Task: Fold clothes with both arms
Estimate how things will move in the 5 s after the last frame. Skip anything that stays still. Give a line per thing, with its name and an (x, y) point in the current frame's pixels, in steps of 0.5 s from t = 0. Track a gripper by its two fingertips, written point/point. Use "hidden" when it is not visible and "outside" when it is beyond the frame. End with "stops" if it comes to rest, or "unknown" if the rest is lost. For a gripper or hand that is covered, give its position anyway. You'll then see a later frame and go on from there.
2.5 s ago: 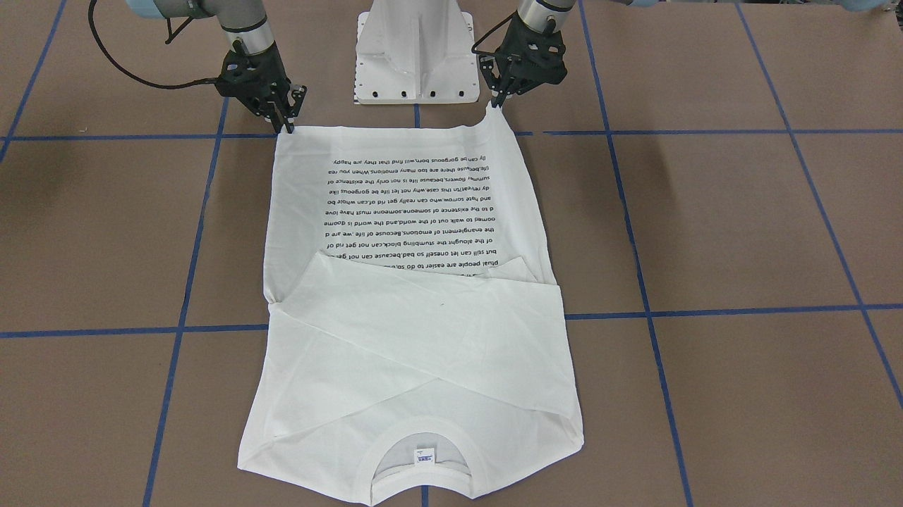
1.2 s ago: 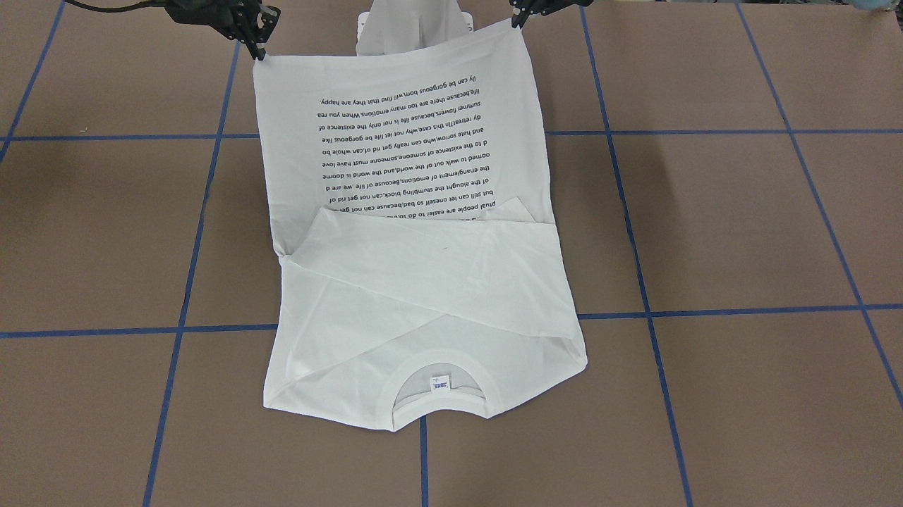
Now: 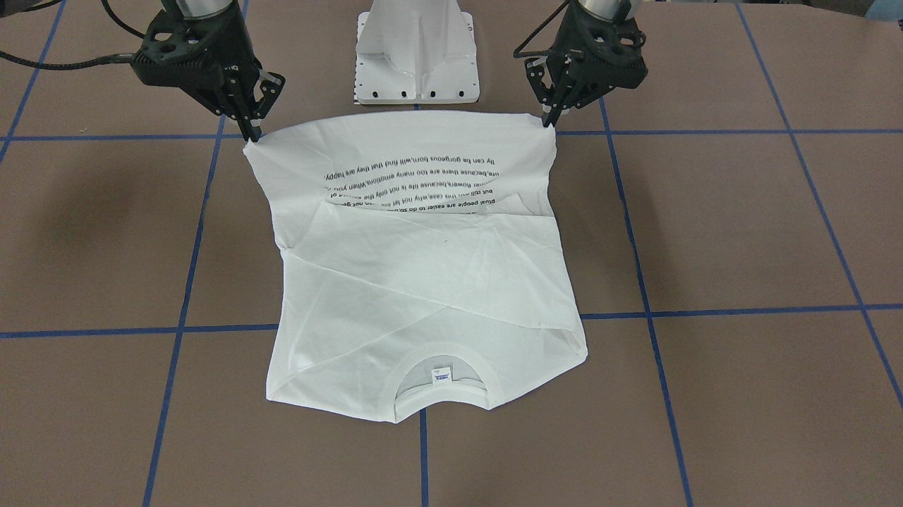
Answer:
white T-shirt with black text: (420, 262) (424, 291) (425, 303) stops
robot's left gripper: (555, 148)/(554, 148) (567, 213)/(566, 213) (564, 269)/(563, 269) (569, 306)/(568, 306) (572, 311)/(571, 311) (573, 311)/(572, 311) (580, 315)/(580, 315) (585, 317)/(583, 317) (606, 293)/(559, 286) (599, 247)/(551, 236) (567, 219)/(526, 210)
robot's right gripper: (257, 162)/(255, 162) (271, 233)/(269, 232) (280, 290)/(278, 289) (274, 311)/(272, 311) (273, 311)/(271, 311) (278, 308)/(276, 307) (274, 309)/(272, 308) (274, 312)/(264, 310) (275, 316)/(229, 310) (272, 313)/(212, 308) (272, 312)/(212, 307)

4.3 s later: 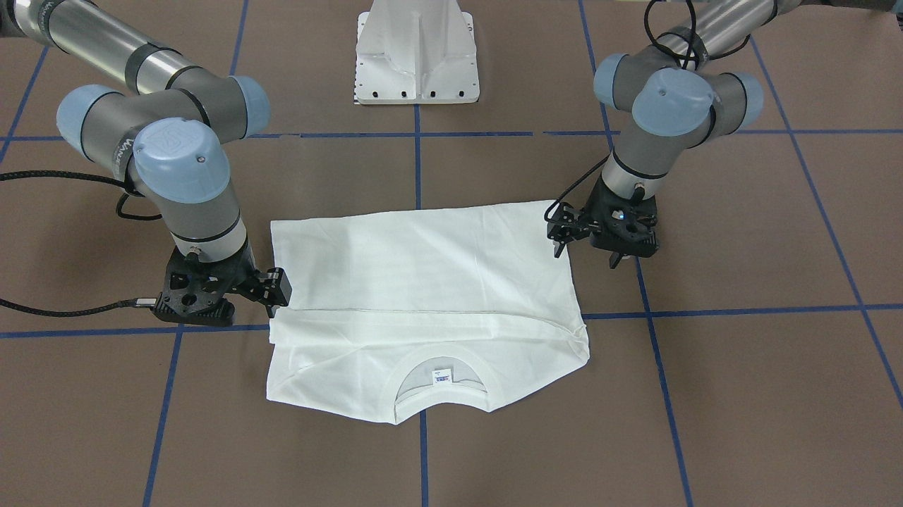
white T-shirt with black text: (425, 306) (425, 306) (425, 306) (439, 310) (466, 319) (496, 333) (529, 350) (540, 356) stops
robot's left gripper: (608, 267)/(557, 257) (580, 229)/(536, 219) (552, 214)/(526, 209) (539, 210)/(538, 209) (596, 244)/(595, 244) (677, 339)/(676, 339) (713, 423)/(703, 421) (730, 400)/(674, 383) (733, 379)/(675, 360) (731, 375)/(673, 357) (721, 371)/(664, 356)
robot's right gripper: (272, 314)/(212, 308) (272, 312)/(212, 307) (273, 312)/(213, 307) (274, 312)/(214, 307) (278, 311)/(218, 307) (285, 309)/(225, 305) (293, 301)/(232, 297) (344, 305)/(291, 296) (393, 294)/(347, 280) (417, 297)/(381, 276) (410, 295)/(375, 273)

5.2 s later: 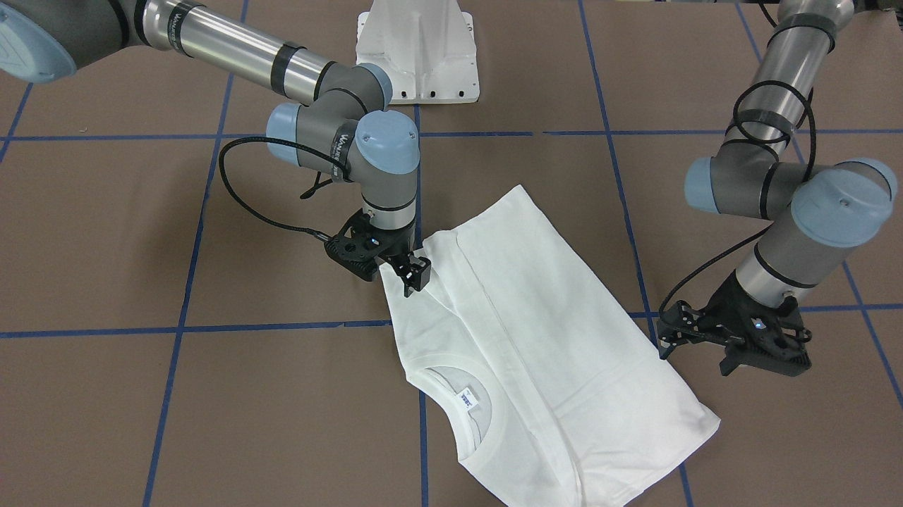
white T-shirt with black text: (540, 356) (540, 356) (540, 356) (540, 356) (540, 356) (540, 356) (540, 356) (540, 356) (540, 356) (540, 356) (518, 343)
robot's right gripper: (409, 294)/(375, 272) (408, 290)/(378, 271) (406, 284)/(383, 270) (398, 280)/(382, 270) (391, 273)/(391, 273) (402, 276)/(375, 261) (400, 278)/(368, 260) (404, 276)/(372, 259) (405, 274)/(376, 259) (400, 272)/(384, 264) (391, 268)/(390, 267)

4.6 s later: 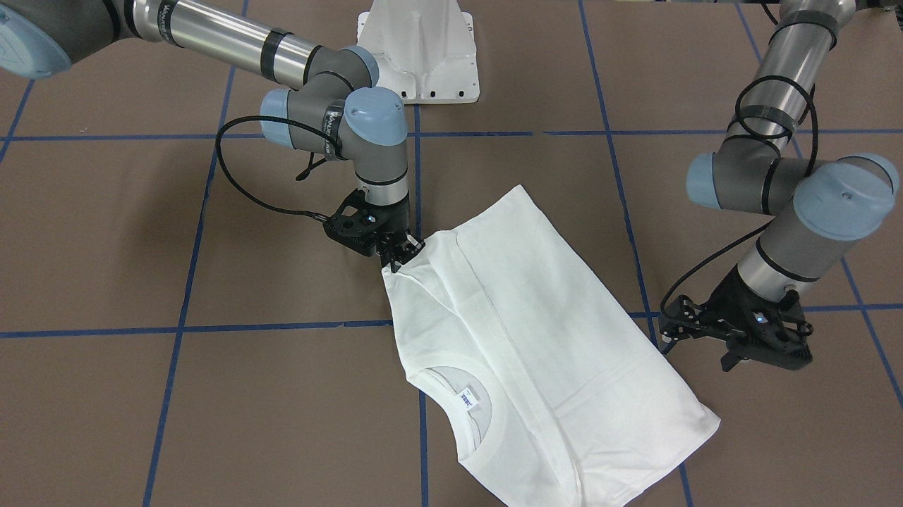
white T-shirt with black text: (540, 356) (515, 341) (490, 326) (479, 315) (468, 304) stops
robot's left gripper: (721, 366)/(664, 350) (720, 366)/(664, 350) (719, 366)/(663, 350) (719, 364)/(663, 348) (719, 364)/(663, 348) (713, 357)/(659, 338) (736, 357)/(681, 334) (748, 357)/(692, 332) (750, 355)/(694, 330) stops
robot's right gripper: (400, 272)/(385, 265) (390, 266)/(389, 266) (370, 199)/(369, 199) (370, 161)/(369, 161) (367, 161)/(348, 155) (392, 211)/(342, 195) (438, 282)/(387, 265) (460, 332)/(409, 316) (469, 359)/(418, 342) (467, 369)/(415, 356) (464, 369)/(412, 359)

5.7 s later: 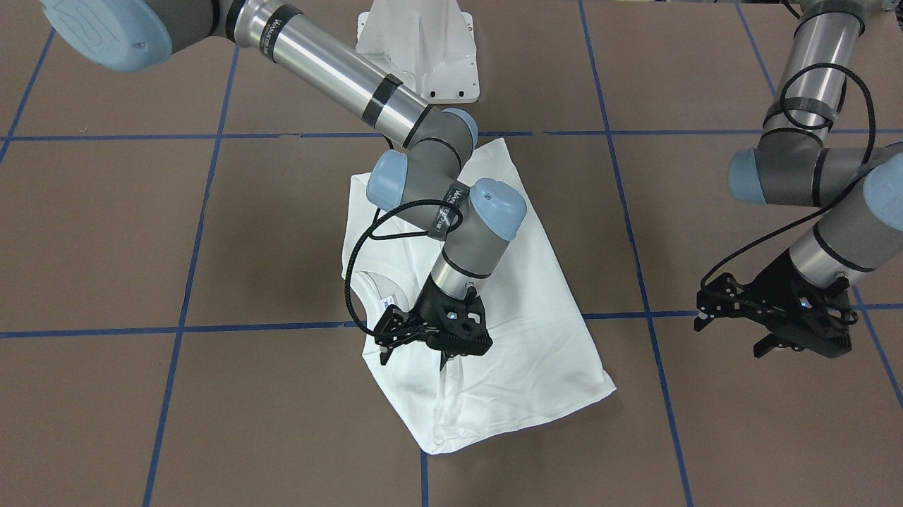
robot's right gripper: (436, 369)/(386, 363) (386, 392)/(334, 390) (420, 372)/(365, 367) (463, 331)/(410, 322) (461, 295)/(430, 290) (443, 287)/(425, 284) (433, 286)/(431, 285) (425, 290)/(425, 290) (388, 305)/(388, 305) (379, 304)/(362, 302) (403, 294)/(354, 290)

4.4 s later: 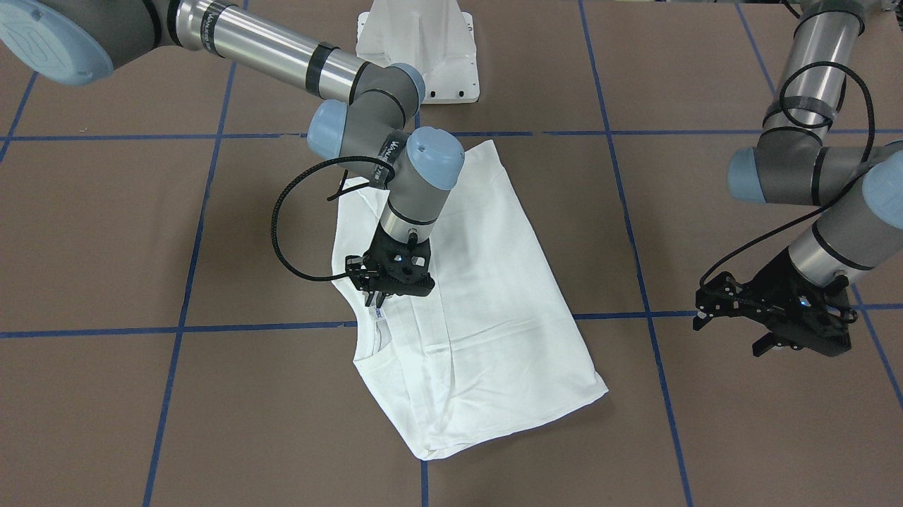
robot's right gripper: (376, 305)/(367, 304) (400, 295)/(354, 291) (410, 270)/(359, 265) (415, 236)/(367, 230) (408, 227)/(361, 220) (387, 221)/(342, 212) (382, 208)/(335, 201) (410, 218)/(363, 213) (417, 229)/(370, 223) (399, 225)/(354, 218) (361, 214)/(317, 207)

